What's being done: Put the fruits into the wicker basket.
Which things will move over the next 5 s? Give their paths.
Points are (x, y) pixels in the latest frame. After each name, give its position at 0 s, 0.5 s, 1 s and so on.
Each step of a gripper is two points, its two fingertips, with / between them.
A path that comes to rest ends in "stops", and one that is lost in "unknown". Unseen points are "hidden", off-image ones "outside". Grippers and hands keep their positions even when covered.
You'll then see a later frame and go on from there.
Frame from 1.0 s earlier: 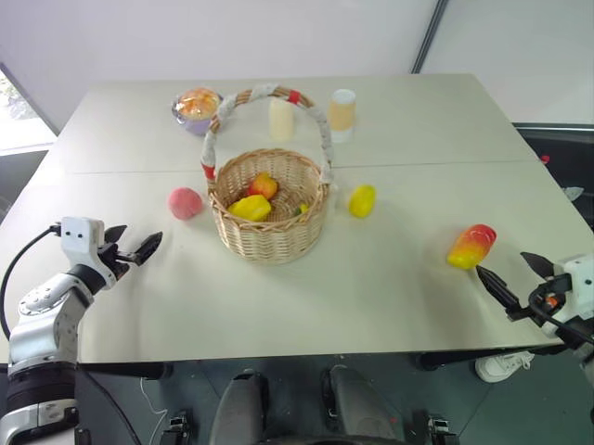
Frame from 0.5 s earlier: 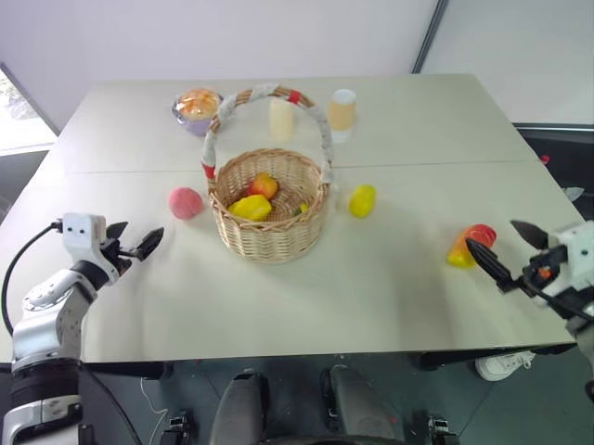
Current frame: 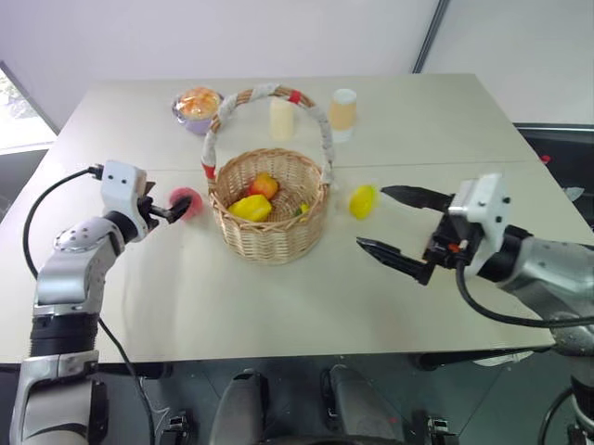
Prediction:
pink peach: (185, 203) (183, 202) (180, 196) (215, 188) (278, 191) (293, 190) stops
yellow lemon: (362, 201) (362, 201) (364, 201) (367, 202) (364, 200) (363, 200) (366, 197) (350, 196) (322, 200) (293, 204) (289, 208)
left gripper: (156, 182)/(191, 197) (176, 187)/(206, 203) (172, 187)/(196, 202) (206, 171)/(232, 201) (255, 165)/(278, 204) (270, 169)/(292, 212) (275, 179)/(297, 221) (258, 180)/(281, 222) (230, 178)/(256, 218) (202, 176)/(230, 214) (315, 201)/(330, 250)
right gripper: (380, 189)/(355, 238) (347, 199)/(327, 252) (344, 200)/(324, 251) (359, 191)/(335, 230) (384, 180)/(351, 196) (387, 186)/(354, 191) (382, 191)/(354, 196) (358, 179)/(333, 193) (320, 163)/(295, 191) (282, 146)/(257, 189) (467, 209)/(428, 229)

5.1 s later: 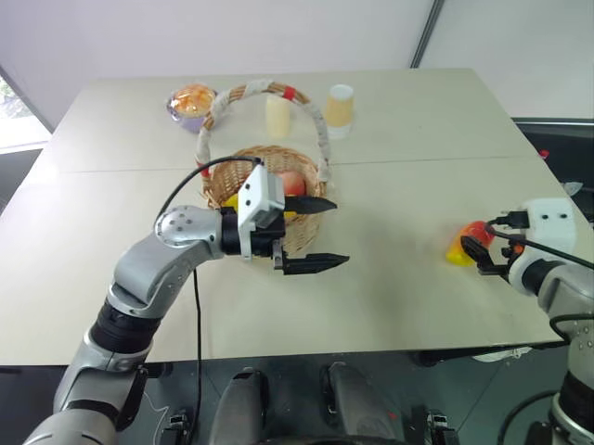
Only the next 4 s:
pink peach: (291, 187) (291, 187) (289, 187) (284, 185) hidden (289, 186) (309, 185) (408, 178) (493, 176)
red and yellow mango: (470, 244) (476, 247) (448, 229) (323, 186) (263, 173) (265, 192) (285, 189) (382, 176) (462, 166)
wicker basket: (265, 186) (268, 186) (267, 186) (262, 186) (265, 186) (265, 186) (286, 183) (389, 165) (475, 154)
yellow ridged fruit: (245, 206) (245, 206) hidden (242, 206) (245, 206) (243, 206) (262, 201) (357, 177) (435, 159)
red-orange round fruit: hidden hidden (258, 185) (253, 185) (255, 185) (255, 185) (275, 182) (373, 167) (454, 155)
left gripper: (338, 206)/(350, 258) (336, 210)/(349, 261) (303, 202)/(319, 250) (209, 182)/(234, 220) (193, 181)/(223, 217) (214, 175)/(241, 210) (229, 180)/(255, 215) (245, 178)/(270, 213) (258, 178)/(281, 211)
right gripper: (504, 222)/(462, 236) (502, 238)/(463, 237) (462, 220)/(433, 228) (324, 174)/(304, 201) (283, 156)/(255, 180) (335, 166)/(306, 194) (343, 155)/(316, 164) (444, 156)/(422, 169) (531, 159)/(513, 172)

